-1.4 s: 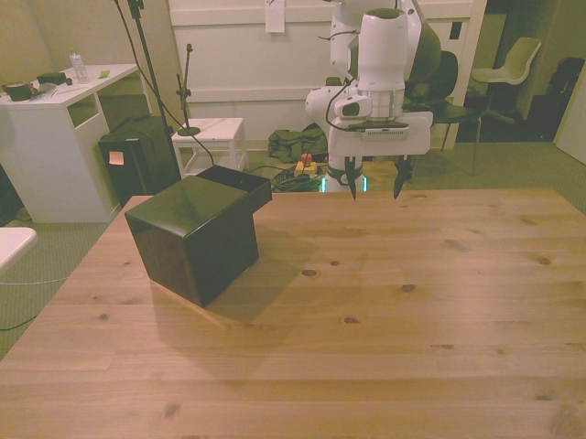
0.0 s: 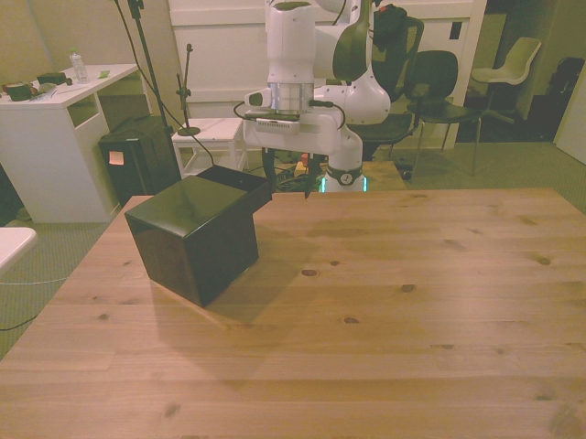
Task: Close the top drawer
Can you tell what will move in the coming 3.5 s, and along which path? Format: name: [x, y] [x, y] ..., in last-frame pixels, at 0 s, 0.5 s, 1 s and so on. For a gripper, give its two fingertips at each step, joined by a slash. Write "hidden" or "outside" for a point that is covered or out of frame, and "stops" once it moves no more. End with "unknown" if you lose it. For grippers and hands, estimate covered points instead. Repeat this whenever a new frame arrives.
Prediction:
black drawer: [230, 190] [230, 190] [226, 193] [218, 198] [214, 200] [213, 201] [211, 202] hidden
gripper: [273, 188]/[307, 194] [270, 188]/[292, 193] [264, 191]/[271, 193] [250, 192]/[250, 192] [246, 189]/[246, 189] [236, 184]/[236, 184] [222, 184]/[222, 184] [243, 191]/[243, 191]

